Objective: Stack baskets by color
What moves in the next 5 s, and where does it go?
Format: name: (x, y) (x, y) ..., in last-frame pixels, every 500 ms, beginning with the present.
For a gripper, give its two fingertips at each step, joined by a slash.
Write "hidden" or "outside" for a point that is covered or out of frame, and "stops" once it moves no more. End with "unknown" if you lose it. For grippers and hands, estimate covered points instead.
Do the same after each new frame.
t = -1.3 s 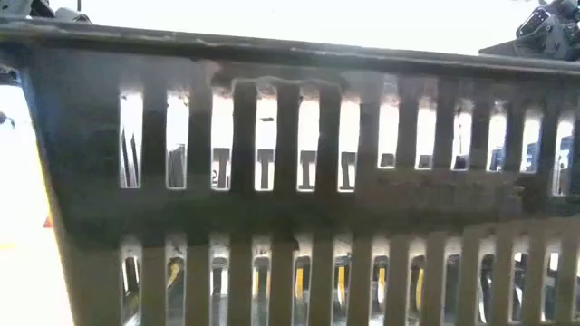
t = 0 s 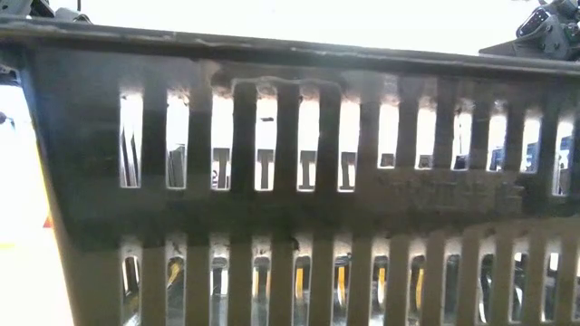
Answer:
robot's right gripper: (476, 58)/(466, 71) (476, 58)/(466, 71) (476, 58)/(466, 71) (476, 58)/(466, 71) (476, 58)/(466, 71) (476, 58)/(466, 71) (476, 58)/(466, 71) (476, 58)/(466, 71) (475, 57)/(465, 70) (469, 48)/(460, 61) (468, 15)/(460, 30)

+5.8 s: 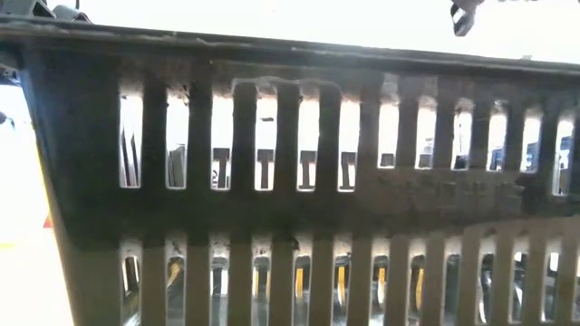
yellow plastic basket: (335, 258) (335, 258) (335, 258) (335, 258) (336, 257) (337, 255) (339, 254) (320, 212) (295, 161) (282, 142) (284, 167)
robot's right gripper: outside outside (346, 7)/(339, 32) (338, 100)/(336, 113) (349, 159)/(350, 164) (355, 185)/(357, 187) (365, 193)/(365, 193) (338, 153)/(338, 153) (312, 104)/(312, 104) (316, 114)/(316, 114) (317, 108)/(317, 108)

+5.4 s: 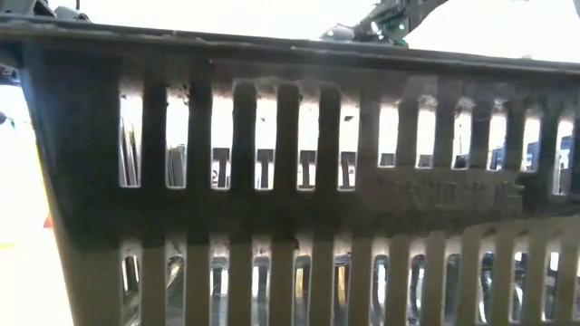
yellow plastic basket: (285, 186) (285, 197) (285, 208) stops
robot's left gripper: (145, 74)/(137, 64) (145, 74)/(137, 64) (145, 74)/(137, 64) (145, 73)/(137, 64) (143, 73)/(135, 63) (140, 61)/(131, 49) (138, 36)/(130, 23) (122, 43)/(108, 28) (28, 52)/outside outside outside
robot's right gripper: (320, 136)/(320, 136) (320, 151)/(320, 151) (321, 159)/(321, 159) (323, 169)/(322, 169) (324, 162)/(323, 165) (319, 129)/(320, 132) (320, 128)/(322, 130) (329, 133)/(334, 135) stops

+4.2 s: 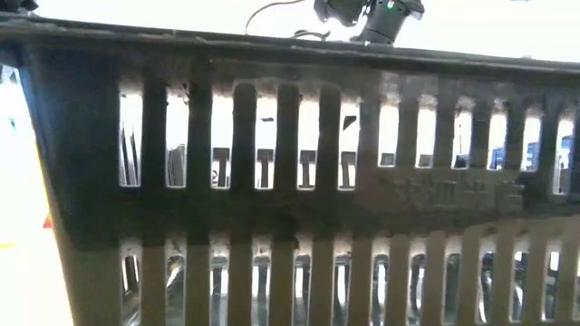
yellow plastic basket: (27, 188) (27, 188) (27, 188) (32, 168) (88, 89) (127, 43) hidden hidden hidden (276, 140) (282, 173)
robot's left gripper: outside outside outside outside (96, 89)/(96, 89) (198, 89)/(198, 88) (247, 52)/(247, 52) (266, 68)/(266, 68) (281, 95)/(281, 95) (290, 122)/(290, 122) (284, 147)/(284, 147)
robot's right gripper: (329, 133)/(335, 134) (330, 133)/(335, 135) (331, 134)/(336, 135) (333, 132)/(338, 132) (338, 102)/(342, 104) (329, 88)/(334, 91) (338, 82)/(345, 80) (346, 79)/(354, 76) (355, 87)/(363, 84) (362, 94)/(370, 92) (364, 97)/(372, 94)

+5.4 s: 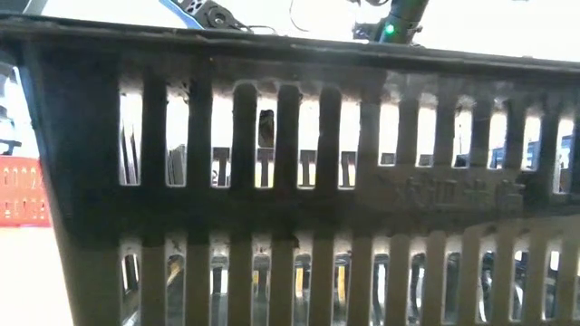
robot's left gripper: (280, 157)/(280, 157) (282, 158)/(281, 157) (270, 138)/(268, 136) (239, 113)/(236, 109) (201, 99)/(195, 91) (182, 69)/(170, 58) (162, 57)/(146, 43) (161, 61)/(145, 48) stops
robot's right gripper: (365, 97)/(373, 95) (369, 99)/(376, 96) (376, 108)/(383, 105) (405, 118)/(410, 117) (442, 112)/(442, 113) (461, 111)/(453, 113) (452, 138)/(444, 138) (442, 161)/(435, 160) (446, 177)/(439, 176) (453, 166)/(445, 166) (451, 157)/(446, 157)

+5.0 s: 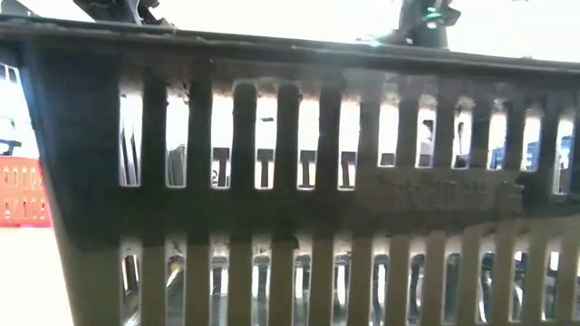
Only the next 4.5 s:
robot's left gripper: (161, 62)/(147, 49) (170, 68)/(158, 56) (170, 68)/(158, 56) (170, 68)/(158, 57) (171, 67)/(158, 56) (170, 68)/(158, 56) (171, 67)/(158, 56) (175, 65)/(164, 52) stops
robot's right gripper: (451, 157)/(446, 157) (456, 157)/(450, 157) (454, 191)/(448, 189) (463, 198)/(462, 198) (473, 147)/(473, 147) (516, 88)/(516, 88) outside outside outside outside

